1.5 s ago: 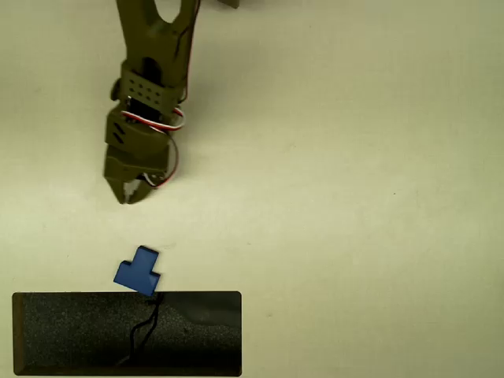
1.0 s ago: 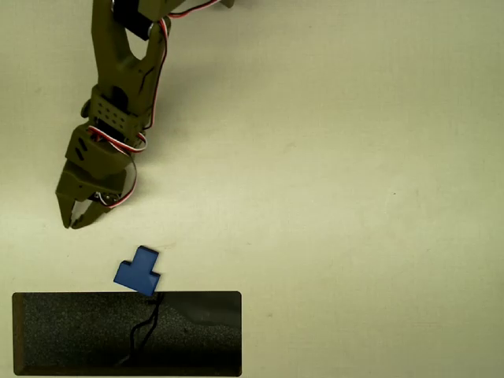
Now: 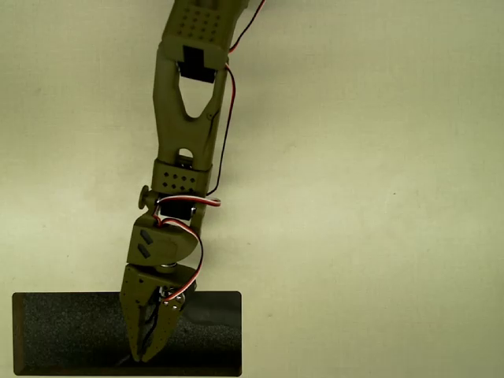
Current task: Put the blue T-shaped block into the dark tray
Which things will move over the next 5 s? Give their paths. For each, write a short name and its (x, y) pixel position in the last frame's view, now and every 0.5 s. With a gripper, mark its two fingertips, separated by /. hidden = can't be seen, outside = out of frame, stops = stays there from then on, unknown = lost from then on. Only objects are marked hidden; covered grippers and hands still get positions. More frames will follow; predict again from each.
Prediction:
olive green robot gripper: (136, 361)/(144, 361) (165, 351)/(172, 352) (193, 341)/(200, 342) (221, 332)/(228, 332) (230, 332)/(237, 332) stops

